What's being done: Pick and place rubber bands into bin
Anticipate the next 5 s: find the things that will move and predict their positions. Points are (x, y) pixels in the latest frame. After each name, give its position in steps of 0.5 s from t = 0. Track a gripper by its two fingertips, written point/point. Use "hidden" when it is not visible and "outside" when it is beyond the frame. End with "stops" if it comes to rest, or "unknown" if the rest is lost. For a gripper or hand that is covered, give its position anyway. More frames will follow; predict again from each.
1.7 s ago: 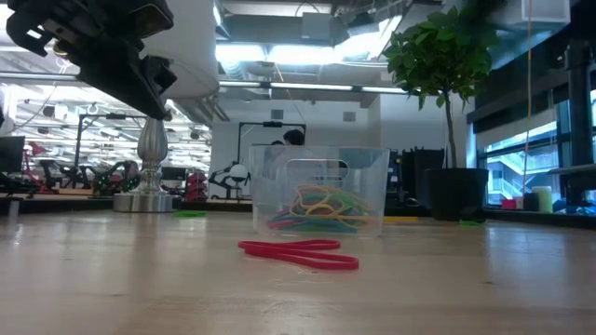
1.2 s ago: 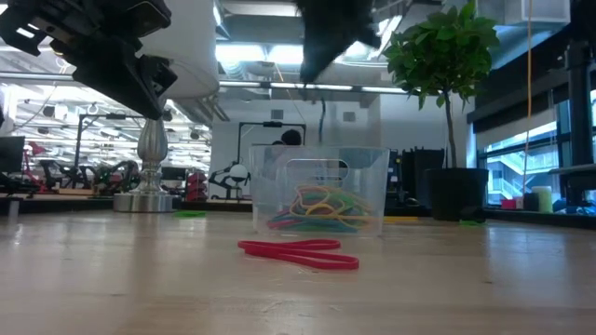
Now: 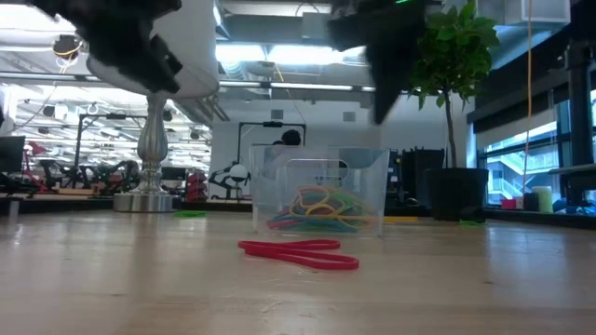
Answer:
robot's left gripper: (175, 93)/(175, 93) (243, 68)/(243, 68) (319, 90)/(320, 89) (325, 172)/(331, 172) (314, 204)/(318, 207) (295, 211)/(296, 213) (304, 212)/(305, 212) (325, 207)/(330, 207) (345, 202)/(361, 202) (330, 178)/(340, 178) (269, 163)/(274, 165)
robot's right gripper: (372, 127)/(374, 129) (500, 105)/(497, 125) (535, 152)/(533, 173) (503, 153)/(507, 170) (491, 151)/(500, 169) (491, 151)/(499, 169) (490, 151)/(500, 169) (491, 151)/(500, 169) (482, 147)/(492, 165) stops

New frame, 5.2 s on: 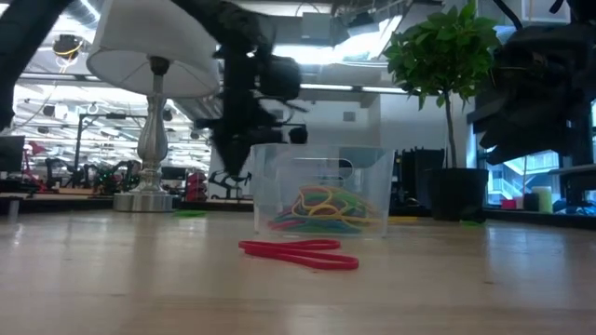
green rubber band: (190, 214) (189, 214) (192, 205) (277, 167) (336, 178) (340, 198) stops
robot's left gripper: (234, 175)/(239, 177) (185, 212)/(199, 216) (190, 209)/(190, 209) (307, 114)/(307, 114) (330, 145)/(335, 142) (299, 98)/(303, 92) (223, 111)/(222, 106) (186, 127)/(184, 121) (185, 130)/(183, 127) stops
robot's right gripper: (485, 149)/(491, 165) (485, 149)/(491, 164) (483, 146)/(490, 163) (486, 147)/(489, 162) (474, 129)/(478, 148) (402, 94)/(409, 111) (296, 109)/(311, 116) (289, 167)/(310, 171) (289, 169)/(313, 174) (291, 192)/(326, 197) (302, 220)/(337, 220)

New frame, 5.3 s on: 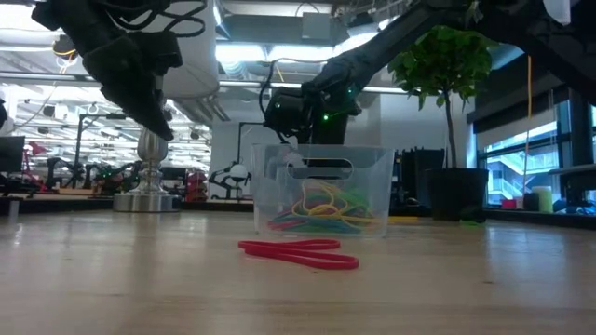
clear plastic bin: (322, 190) (322, 190) (322, 190) (333, 189) (348, 188) stops
green rubber band: (341, 198) (341, 198) (341, 198) (352, 201) (370, 205) stops
teal rubber band: (325, 206) (325, 206) (325, 206) (334, 208) (346, 210) stops
pink rubber band: hidden hidden hidden hidden (320, 136) (324, 123) (318, 174) (312, 197) stops
robot's left gripper: (173, 139)/(170, 136) (168, 142)/(165, 138) (168, 142)/(165, 138) (175, 139)/(173, 136) (174, 139)/(174, 135) (190, 123)/(190, 115) (198, 107)/(199, 96) (199, 106)/(200, 95) (202, 108)/(205, 100) (203, 108)/(204, 100) (212, 95)/(212, 87)
robot's right gripper: (300, 224)/(335, 225) (302, 221)/(335, 223) (315, 227)/(316, 227) (314, 190)/(314, 190) (323, 100)/(324, 100) (350, 83)/(350, 83) (340, 151)/(341, 152) (341, 119)/(350, 132) (333, 73)/(345, 93) (381, 74)/(391, 92) (507, 130)/(507, 131)

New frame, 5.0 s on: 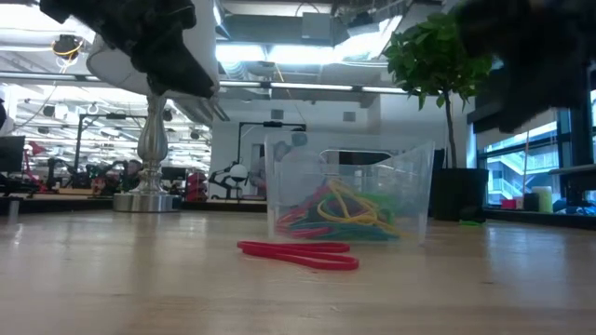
green rubber band: (471, 222) (471, 222) (471, 222) (470, 222) (469, 222) (461, 205) (449, 195) (459, 196) (460, 203) (460, 210) (460, 211)
robot's left gripper: (212, 95)/(212, 87) (238, 84)/(241, 77) (245, 94)/(249, 87) stops
robot's right gripper: (507, 130)/(507, 131) (475, 151)/(476, 151) (470, 174)/(474, 176) (457, 199)/(484, 204) (467, 224)/(495, 227) (479, 226)/(482, 226) (461, 188)/(461, 188) (472, 197)/(475, 198) (474, 206)/(477, 207) stops

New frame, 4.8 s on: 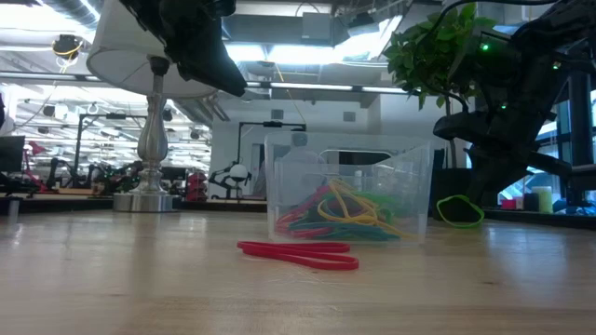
green rubber band: (460, 211) (462, 213) (465, 219) (467, 223) (465, 225) stops
robot's left gripper: (244, 94)/(246, 89) (244, 94)/(246, 89) (244, 94)/(246, 88) (244, 94)/(246, 88) (243, 94)/(246, 88) (243, 94)/(246, 87) (244, 93)/(243, 90) (224, 80)/(220, 76) (200, 73)/(192, 70) (197, 77)/(190, 73) (235, 56)/(234, 52)
robot's right gripper: (474, 206)/(477, 207) (476, 208)/(479, 209) (493, 230)/(497, 231) (482, 228)/(500, 234) (492, 231)/(494, 231) (472, 193)/(473, 194) (396, 80)/(396, 80) (332, 156)/(333, 156) (327, 198)/(340, 200) (332, 132)/(350, 142) (487, 109)/(486, 114)

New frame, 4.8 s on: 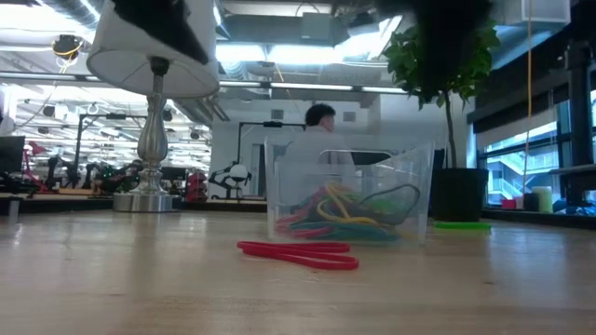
red rubber band: (300, 254) (300, 254) (300, 254) (300, 254) (299, 251) (288, 249) (279, 110) (306, 63) (336, 137) (339, 194) (339, 197)
robot's left gripper: (205, 64)/(200, 60) (280, 53)/(284, 45) (301, 114)/(308, 105) (285, 179)/(300, 186) (258, 220)/(273, 229) (252, 262)/(261, 269) (290, 86)/(290, 86) (351, 0)/(351, 0) (336, 117)/(336, 117) (342, 142)/(353, 137) (313, 71)/(320, 63)
robot's right gripper: (417, 103)/(421, 107) (545, 125)/(540, 134) (566, 133)/(556, 142) (568, 133)/(557, 142) (566, 133)/(556, 142) (565, 133)/(556, 142) (557, 132)/(549, 140) (550, 128)/(543, 137) (548, 126)/(542, 136) (544, 126)/(538, 136) (520, 117)/(517, 126)

